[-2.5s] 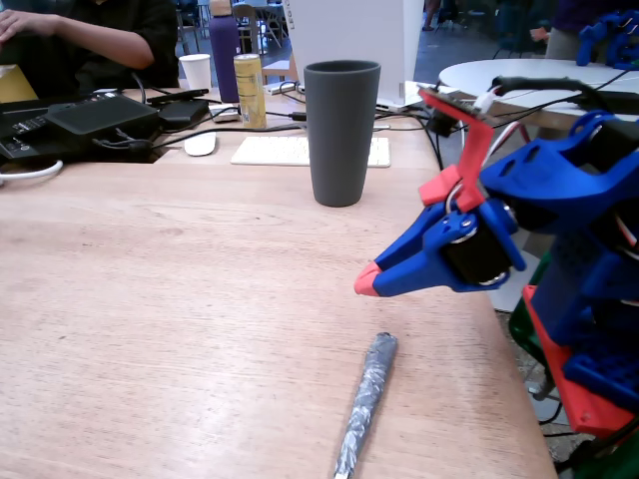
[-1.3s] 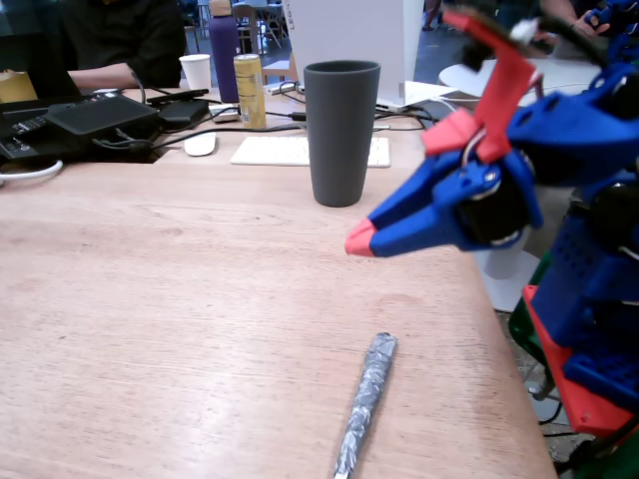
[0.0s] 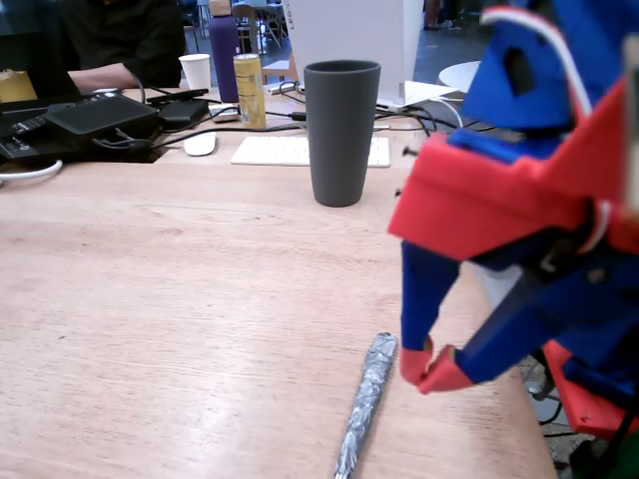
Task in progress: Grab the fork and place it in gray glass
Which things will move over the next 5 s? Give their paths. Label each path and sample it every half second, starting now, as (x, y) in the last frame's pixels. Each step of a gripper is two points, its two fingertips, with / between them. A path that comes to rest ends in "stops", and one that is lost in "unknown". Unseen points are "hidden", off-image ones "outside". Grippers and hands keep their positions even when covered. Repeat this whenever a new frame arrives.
fork with taped handle: (359, 423) (359, 423) (359, 423) (359, 423) (359, 423) (359, 423) (359, 423) hidden (333, 368) (273, 158) (282, 18)
gripper: (430, 386)/(430, 386) (405, 420)/(405, 420) (410, 435)/(376, 416) (349, 468)/(261, 425) (333, 413)/(272, 374) (344, 424)/(282, 387) (347, 429)/(293, 398) (354, 441)/(343, 435) (362, 359)/(349, 351) (279, 137)/(276, 127) outside

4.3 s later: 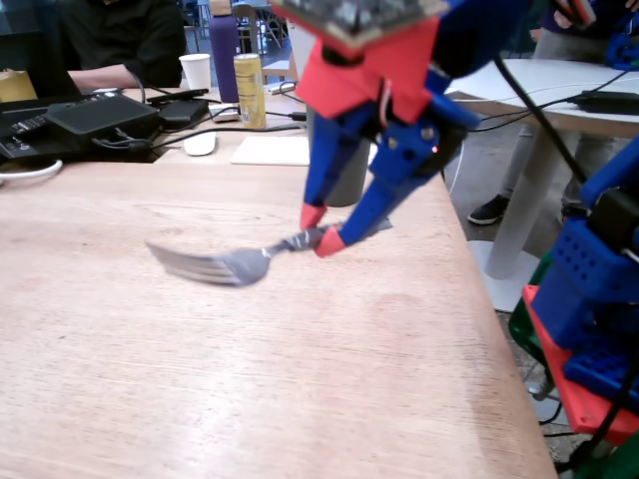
fork with taped handle: (268, 251) (282, 18) hidden hidden (324, 16) (333, 40) (335, 84) (338, 105) stops
gripper: (320, 241)/(312, 232) outside outside outside outside (319, 15)/(325, 13) (332, 54)/(345, 49) (327, 56)/(352, 46) outside (192, 33)/(219, 25) (289, 143)/(289, 143)

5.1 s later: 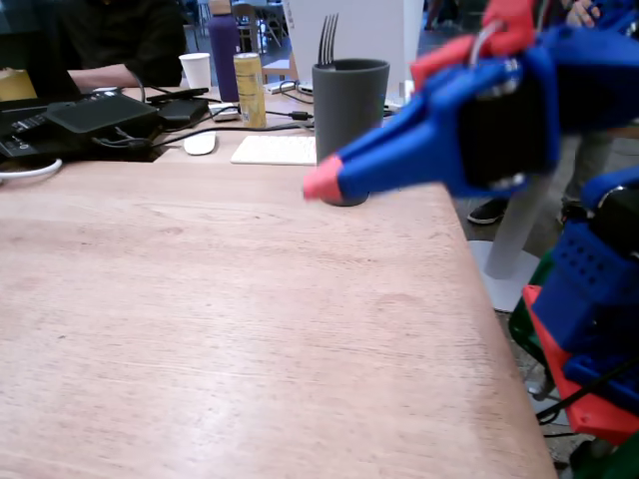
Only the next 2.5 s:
gripper: (309, 191)/(309, 191) (330, 246)/(330, 246) (352, 277)/(352, 277) stops

